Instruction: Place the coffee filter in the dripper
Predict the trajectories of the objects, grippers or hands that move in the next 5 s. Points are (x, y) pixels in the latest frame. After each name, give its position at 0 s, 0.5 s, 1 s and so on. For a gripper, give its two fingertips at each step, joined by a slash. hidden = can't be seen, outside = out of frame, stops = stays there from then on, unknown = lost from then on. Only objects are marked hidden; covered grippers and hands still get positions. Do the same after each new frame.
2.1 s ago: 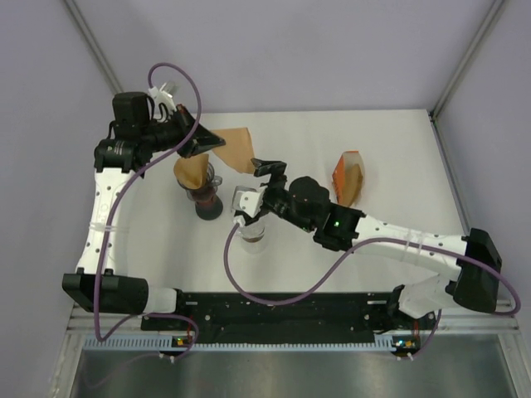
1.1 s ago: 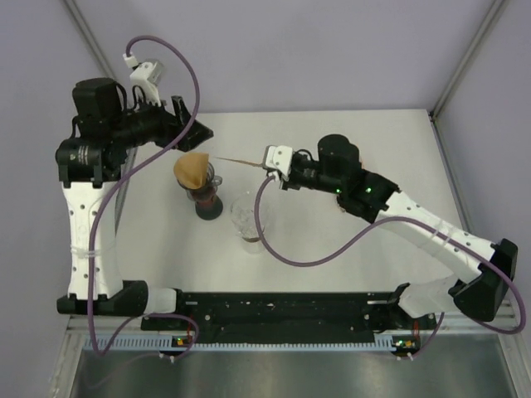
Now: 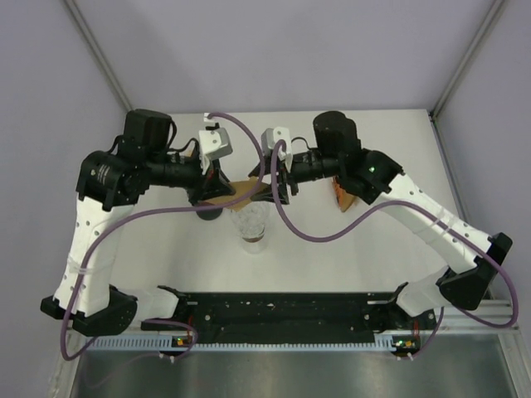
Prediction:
brown paper coffee filter: (241, 193) (236, 196) (239, 191) (239, 199) (239, 207) (238, 207) (236, 206) (237, 204) (237, 204) (238, 207) (236, 195)
robot's left gripper: (235, 191)/(235, 191) (228, 193)/(228, 193) (232, 187)/(233, 188) (236, 186)/(242, 204) (241, 194)/(242, 197) (242, 192)/(244, 196) (243, 188)/(245, 191) (242, 184)/(246, 189) (244, 183)/(244, 183) (247, 190)/(247, 191) (249, 199)/(249, 202)
robot's right gripper: (251, 196)/(250, 177) (259, 190)/(260, 159) (239, 199)/(239, 198) (247, 206)/(247, 206) (252, 210)/(252, 209) (250, 210)/(250, 210) (250, 210)/(250, 210) (250, 210)/(250, 210) (250, 210)/(250, 210) (250, 210)/(250, 210) (250, 202)/(250, 202)

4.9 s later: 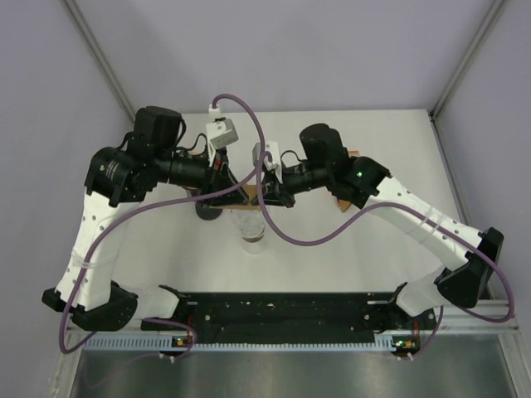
brown paper coffee filter: (236, 199) (241, 165) (242, 147) (245, 137) (246, 140) (244, 159) (246, 170) (257, 168) (259, 167) stops
robot's left gripper: (249, 199)/(249, 201) (233, 161)/(240, 170) (229, 125)/(248, 132) (241, 134)/(248, 134) (240, 137)/(240, 137) (240, 165)/(240, 165) (242, 171)/(242, 171) (225, 172)/(231, 188) (232, 181)/(234, 185) (235, 179)/(235, 179) (239, 183)/(239, 183)
robot's right gripper: (250, 203)/(250, 203) (259, 173)/(259, 173) (252, 141)/(252, 141) (256, 142)/(256, 142) (236, 181)/(255, 147) (260, 171)/(265, 138) (245, 183)/(245, 182) (261, 180)/(261, 180) (259, 179)/(259, 179) stops

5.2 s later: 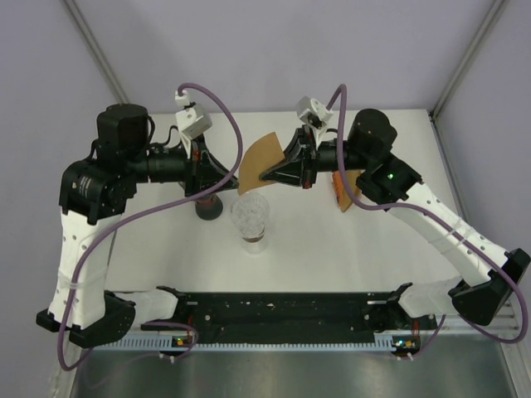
brown paper coffee filter: (261, 163) (260, 164) (260, 166) (262, 168) (263, 168) (264, 161) (272, 151) (267, 150) (259, 156) (258, 155) (248, 156)
robot's left gripper: (238, 180)/(239, 183) (234, 176)/(235, 179) (230, 163)/(235, 170) (238, 175)/(242, 184) (240, 181)/(243, 191) (238, 176)/(240, 181) (224, 154)/(238, 170) (240, 144)/(253, 152) (244, 143)/(253, 146) (254, 153)/(254, 154) (240, 151)/(240, 151)
robot's right gripper: (258, 176)/(258, 176) (259, 177)/(259, 177) (259, 178)/(259, 178) (259, 178)/(259, 178) (260, 179)/(260, 179) (261, 174)/(261, 174) (276, 158)/(276, 158) (270, 146)/(270, 146) (267, 147)/(267, 147) (264, 147)/(264, 147) (263, 165)/(282, 131)

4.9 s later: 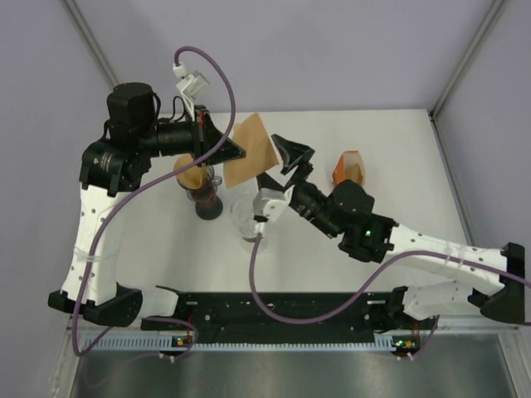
brown paper coffee filter: (251, 152) (237, 176) (239, 189) (245, 201) (248, 203) (248, 200) (248, 195) (249, 191) (251, 187) (251, 190) (250, 192)
robot's left gripper: (245, 151)/(245, 151) (230, 179)/(230, 179) (232, 181)/(233, 184) (238, 180)/(241, 193) (245, 186)/(247, 192) (247, 190)/(247, 190) (247, 197)/(247, 197) (245, 189)/(246, 190) (236, 167)/(243, 186) (237, 167)/(244, 183) (246, 176)/(246, 176)
robot's right gripper: (256, 165)/(272, 136) (256, 189)/(256, 148) (246, 191)/(246, 191) (259, 200)/(259, 200) (261, 200)/(261, 200) (261, 197)/(261, 196) (260, 188)/(260, 188) (259, 186)/(259, 186) (259, 186)/(259, 186) (262, 190)/(262, 190) (261, 192)/(261, 191)

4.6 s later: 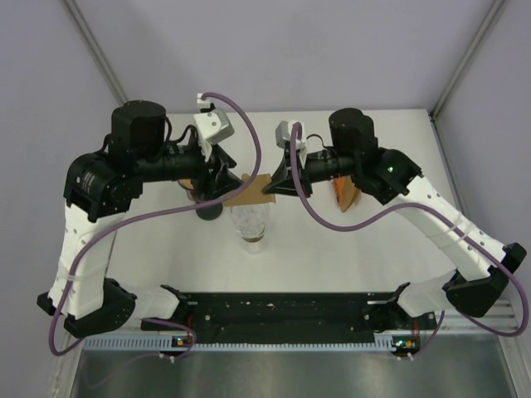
brown paper coffee filter: (251, 191) (250, 193) (250, 194) (251, 198) (253, 204) (254, 206) (254, 209) (254, 207) (255, 206) stops
robot's left gripper: (236, 165)/(245, 183) (247, 177)/(247, 177) (246, 174)/(246, 174) (251, 183)/(251, 183) (252, 192)/(253, 193) (254, 194)/(255, 198) (255, 195)/(257, 202) (254, 195)/(257, 202) (257, 199)/(259, 203) (259, 195)/(259, 195) (260, 196)/(261, 198)

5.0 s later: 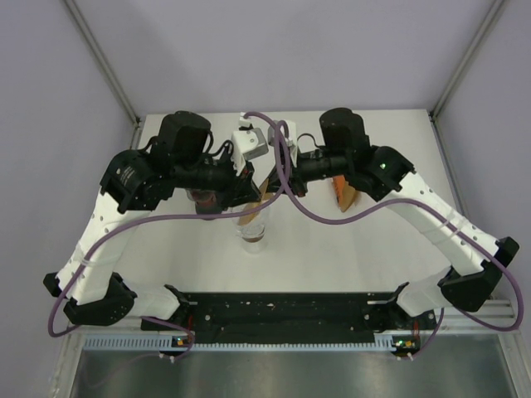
brown paper coffee filter: (256, 202) (253, 196) (250, 196) (246, 191) (242, 183) (213, 150) (207, 148) (208, 148) (214, 146) (221, 140) (227, 133)
robot's left gripper: (260, 196)/(261, 198) (257, 192)/(257, 192) (250, 173)/(252, 176) (253, 184)/(254, 187) (245, 174)/(245, 174) (209, 137)/(209, 137) (202, 133)/(202, 133) (201, 131)/(201, 131) (201, 131)/(201, 131) (199, 132)/(199, 132) (202, 127)/(219, 131)
robot's right gripper: (259, 190)/(259, 189) (259, 188)/(259, 188) (257, 185)/(257, 185) (256, 191)/(256, 191) (256, 176)/(260, 159) (231, 157)/(245, 142) (202, 152)/(214, 142) (204, 138)/(212, 133) (207, 138)/(208, 137) (232, 126)/(232, 126) (228, 119)/(228, 119)

